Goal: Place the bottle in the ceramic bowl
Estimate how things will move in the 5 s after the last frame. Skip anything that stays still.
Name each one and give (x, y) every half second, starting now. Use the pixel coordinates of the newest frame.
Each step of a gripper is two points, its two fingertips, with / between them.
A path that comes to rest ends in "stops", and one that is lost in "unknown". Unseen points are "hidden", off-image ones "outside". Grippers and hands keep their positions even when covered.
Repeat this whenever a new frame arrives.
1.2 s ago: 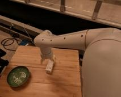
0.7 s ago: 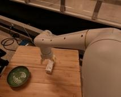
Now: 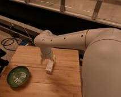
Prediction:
small white bottle: (50, 66) (50, 66) (50, 66) (50, 66) (50, 66) (50, 66) (51, 66) (52, 66) (53, 66) (52, 66) (48, 66)
robot's right gripper: (43, 63)/(54, 62) (43, 63)/(54, 62) (43, 63)/(54, 62) (44, 62)/(55, 60) (45, 62)/(55, 61) (45, 63)/(55, 62) (49, 64)/(58, 65) (48, 65)/(58, 66) (46, 66)/(56, 67) (49, 66)/(54, 67) (48, 66)/(52, 66)

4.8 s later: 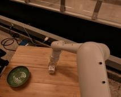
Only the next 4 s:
small white bottle: (52, 66) (42, 66) (32, 66) (30, 66) (23, 68) (17, 70) (17, 71) (18, 72) (18, 72)
robot's right gripper: (50, 66)/(53, 67) (43, 65)/(47, 64) (31, 67)/(35, 65) (28, 68)/(32, 66) (23, 71)/(27, 68) (14, 74)/(18, 72) (15, 74)/(19, 72) (11, 76)/(22, 69) (10, 76)/(22, 69)

